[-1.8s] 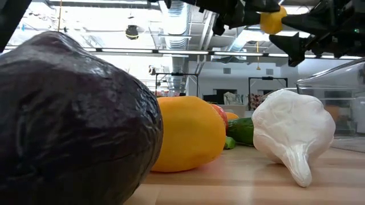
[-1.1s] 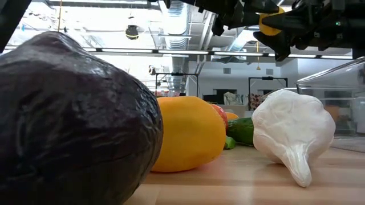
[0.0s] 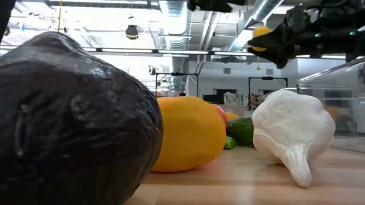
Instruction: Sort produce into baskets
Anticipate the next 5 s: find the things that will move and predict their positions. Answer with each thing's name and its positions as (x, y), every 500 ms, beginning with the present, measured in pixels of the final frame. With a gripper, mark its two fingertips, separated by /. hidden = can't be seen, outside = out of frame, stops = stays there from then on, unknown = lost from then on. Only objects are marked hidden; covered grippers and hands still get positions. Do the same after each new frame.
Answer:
yellow lemon: (262, 39) (262, 65) (282, 73) (289, 84) hidden hidden hidden hidden hidden hidden hidden
robot's left gripper: (231, 8)/(243, 2) (195, 23)/(202, 20) (190, 29)/(196, 27) (191, 29)/(197, 26) (192, 30)/(195, 20) (151, 45)/(146, 30) (117, 56)/(106, 40) (98, 104)/(88, 101) (92, 129)/(85, 130) (88, 136)/(83, 138) (85, 142)/(84, 143)
robot's right gripper: (246, 44)/(247, 51) (251, 73)/(256, 75) (279, 87)/(286, 86) (289, 93)/(299, 91) stops

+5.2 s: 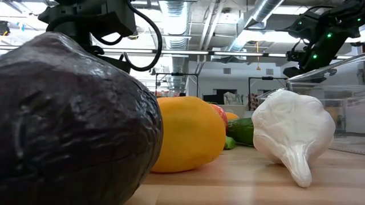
robot's left gripper: (85, 142)/(83, 143) (99, 114)/(98, 114) (12, 33)/(6, 27) outside outside outside (108, 86)/(109, 82) (98, 118)/(102, 119) (89, 133)/(93, 137) (92, 138)/(94, 139) (97, 127)/(97, 127)

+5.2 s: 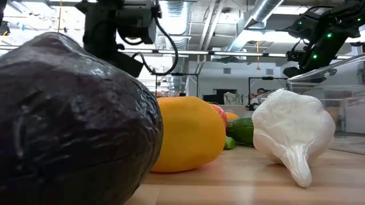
robot's left gripper: (95, 116)/(95, 116) (77, 79)/(75, 79) (9, 46)/(6, 45) outside outside (48, 53)/(37, 53) (60, 83)/(59, 84) (55, 116)/(64, 118) (62, 130)/(70, 133) (71, 131)/(72, 131) (78, 105)/(78, 105)
robot's right gripper: (290, 94)/(300, 92) (290, 94)/(300, 92) (281, 94)/(289, 95) (261, 77)/(266, 82) (258, 63)/(258, 72) (256, 37)/(251, 50) (261, 31)/(254, 47) (257, 35)/(252, 49) stops

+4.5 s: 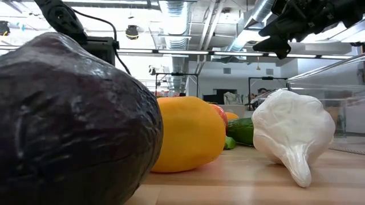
small red pepper: hidden hidden (14, 38) hidden hidden hidden hidden (2, 32) stops
robot's left gripper: (71, 131)/(72, 131) (78, 105)/(78, 105) (40, 50)/(40, 50) outside outside outside outside outside outside outside outside
robot's right gripper: (257, 35)/(252, 49) (257, 35)/(252, 50) (244, 27)/(240, 43) (211, 13)/(208, 32) (158, 22)/(163, 41) (130, 34)/(139, 51) (132, 40)/(141, 56) (130, 35)/(141, 55) (136, 35)/(150, 53) (127, 83)/(144, 94) (119, 126)/(139, 130)

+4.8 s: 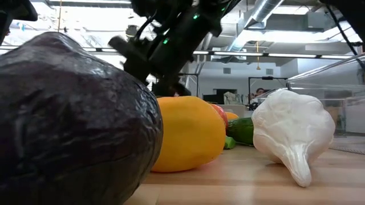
long red chili pepper: hidden hidden hidden hidden (149, 3) (178, 5) (195, 61) (197, 81) (197, 89) (194, 95) (189, 100)
robot's left gripper: outside outside outside outside (78, 34)/(72, 28) (91, 29)/(87, 24) stops
robot's right gripper: (119, 111)/(138, 118) (123, 131)/(142, 134) (131, 133)/(138, 134) (131, 70)/(137, 74) (144, 15)/(148, 21) outside (191, 67)/(194, 73) (199, 82)/(202, 87) (200, 81)/(204, 88) (197, 79)/(202, 87) (182, 68)/(191, 82)

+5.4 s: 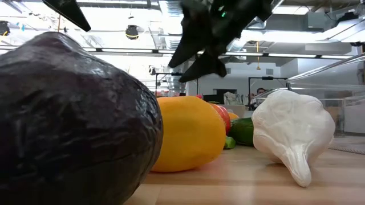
long red chili pepper: (185, 104) hidden hidden hidden hidden (206, 92) (217, 76) (246, 78) (252, 86) (257, 93) hidden
red tomato: (210, 123) (216, 123) stops
small green pepper: (228, 142) (237, 143) stops
orange fruit: (227, 124) (228, 124) (240, 122) stops
robot's left gripper: (90, 29)/(86, 25) (89, 29)/(85, 25) (89, 30)/(85, 25) (89, 30)/(85, 25) (89, 29)/(85, 25) (89, 29)/(85, 25) (89, 29)/(86, 24) (89, 29)/(86, 24) (89, 29)/(85, 24) (89, 28)/(85, 21) (84, 21)/outside
robot's right gripper: (169, 71)/(180, 85) (159, 123)/(172, 131) (161, 137)/(173, 143) (164, 132)/(166, 134) (181, 94)/(182, 95) (223, 92)/(223, 91) (236, 73)/(236, 73) (260, 75)/(261, 75) (270, 86)/(273, 85) (266, 88)/(272, 86) (259, 89)/(265, 87)

